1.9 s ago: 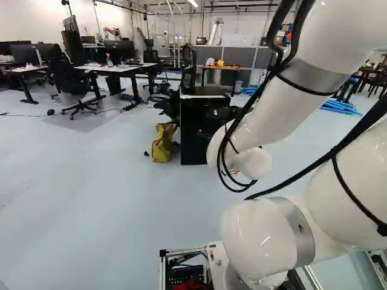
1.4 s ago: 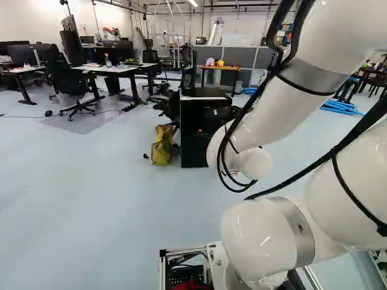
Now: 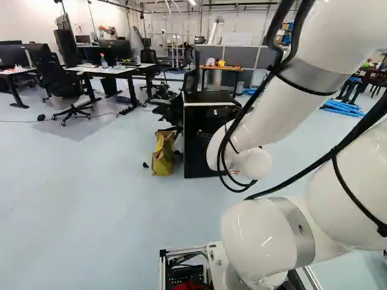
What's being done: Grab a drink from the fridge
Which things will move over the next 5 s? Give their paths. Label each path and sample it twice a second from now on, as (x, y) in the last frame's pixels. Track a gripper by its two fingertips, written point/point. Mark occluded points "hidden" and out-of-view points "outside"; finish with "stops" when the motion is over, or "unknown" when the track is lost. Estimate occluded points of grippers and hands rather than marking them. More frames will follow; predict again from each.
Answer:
black mini fridge door: (210, 141) (212, 145) (214, 148) (215, 151) (215, 154) (215, 156) stops

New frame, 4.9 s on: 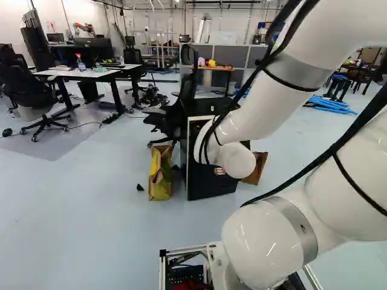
robot's right gripper: (198, 128)/(225, 132) (194, 126)/(220, 130) (189, 125)/(216, 128) (185, 123)/(211, 126) (181, 121)/(208, 125) (178, 119)/(205, 124) (176, 118)/(202, 123) (177, 121)/(203, 127) (179, 126)/(204, 132) stops

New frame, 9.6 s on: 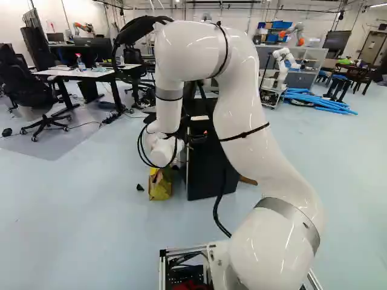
black mini fridge door: (217, 158) (217, 158) (217, 158) (217, 158) (217, 158) (218, 162) (219, 164) (220, 166) (223, 170) (227, 174) (232, 177)
robot's right gripper: (185, 125)/(206, 133) (187, 124)/(207, 132) (189, 125)/(209, 133) (191, 125)/(210, 133) (192, 125)/(211, 134) (193, 128)/(214, 137) (197, 128)/(217, 138) (201, 131)/(222, 141) (206, 138)/(229, 147) (214, 145)/(241, 154) (222, 147)/(249, 157)

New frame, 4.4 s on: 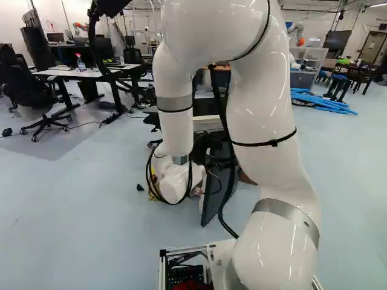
black mini fridge door: (226, 173) (231, 176) (237, 179) (243, 182) (248, 183) (253, 183) (259, 182) (265, 181) (271, 178) (276, 176) (278, 174)
robot's right gripper: (212, 144)/(238, 153) (220, 146)/(247, 156) (233, 151)/(262, 163) (249, 156)/(279, 172) (264, 156)/(289, 179) (277, 159)/(294, 185) (288, 159)/(297, 186) (299, 159)/(301, 185) (307, 159)/(304, 184) (316, 157)/(311, 180) (322, 153)/(317, 176)

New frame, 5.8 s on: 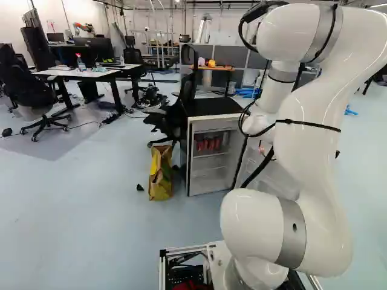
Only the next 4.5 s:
robot's right gripper: (308, 144)/(319, 168) (292, 137)/(310, 158) (273, 131)/(296, 148) (256, 128)/(280, 140) (241, 130)/(265, 138) (227, 133)/(250, 138) (214, 138)/(236, 139) (209, 142)/(230, 142) (206, 146)/(225, 145) (205, 148)/(223, 147)

